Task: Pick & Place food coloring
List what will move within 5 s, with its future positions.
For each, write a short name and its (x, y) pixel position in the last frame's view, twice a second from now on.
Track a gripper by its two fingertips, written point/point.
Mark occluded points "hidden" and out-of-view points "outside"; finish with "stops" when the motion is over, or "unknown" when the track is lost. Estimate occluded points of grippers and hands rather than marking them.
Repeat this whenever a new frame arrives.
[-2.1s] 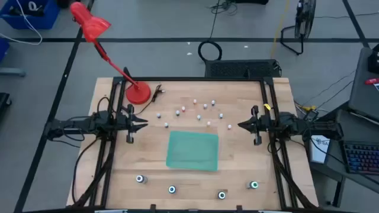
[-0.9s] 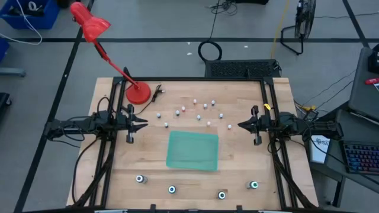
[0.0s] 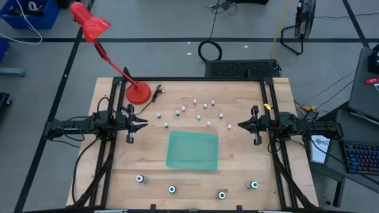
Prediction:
robot's right gripper: (238, 125)/(238, 125) (238, 125)/(238, 125) (241, 119)/(241, 119) (241, 118)/(241, 118) (242, 101)/(244, 98) (231, 115)/(234, 109) (231, 124)/(234, 119) (228, 128)/(230, 124) stops

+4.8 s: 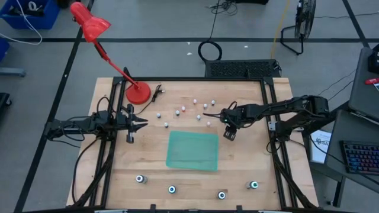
robot's right gripper: (226, 128)/(228, 123) (227, 127)/(229, 123) (227, 128)/(229, 123) (227, 127)/(229, 123) (227, 126)/(228, 124) (225, 119)/(225, 117) (208, 123)/(209, 121) (194, 136)/(194, 134) (194, 146)/(194, 144) (189, 147)/(189, 145) (191, 142)/(191, 141)

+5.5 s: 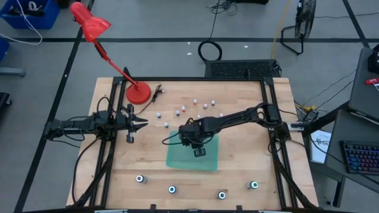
robot's right gripper: (191, 143)/(190, 139) (196, 125)/(196, 119) (217, 107)/(219, 101) (221, 113)/(223, 107) (220, 115)/(222, 109) stops

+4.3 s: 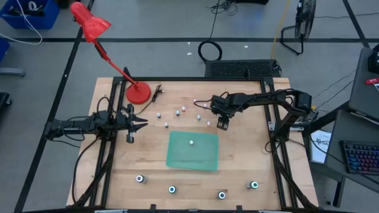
robot's right gripper: (220, 118)/(222, 113) (219, 117)/(221, 111) (219, 115)/(220, 113) (215, 114)/(215, 113) (199, 142)/(199, 140) (205, 147)/(204, 145) (205, 148)/(204, 144) (204, 144)/(203, 137) (209, 102)/(210, 96) (213, 94)/(215, 89) (212, 103)/(214, 97)

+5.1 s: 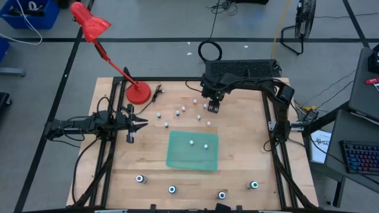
robot's right gripper: (212, 104)/(213, 99) (211, 104)/(212, 99) (211, 104)/(213, 99) (212, 103)/(212, 100) (211, 102)/(211, 100) (208, 106)/(209, 104) (203, 134)/(203, 133) (202, 139)/(202, 137) stops

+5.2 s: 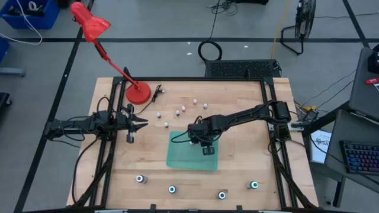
red food coloring bottle: hidden hidden hidden (208, 124) hidden hidden hidden hidden hidden (196, 126) (190, 126)
robot's right gripper: (202, 142)/(201, 138) (201, 141)/(201, 136) (205, 112)/(206, 107) (208, 114)/(208, 110) (208, 123)/(209, 118) (206, 122)/(207, 118) (207, 124)/(208, 120) (208, 124)/(208, 120) (208, 123)/(208, 121) (207, 123)/(207, 123) (200, 119)/(200, 117)

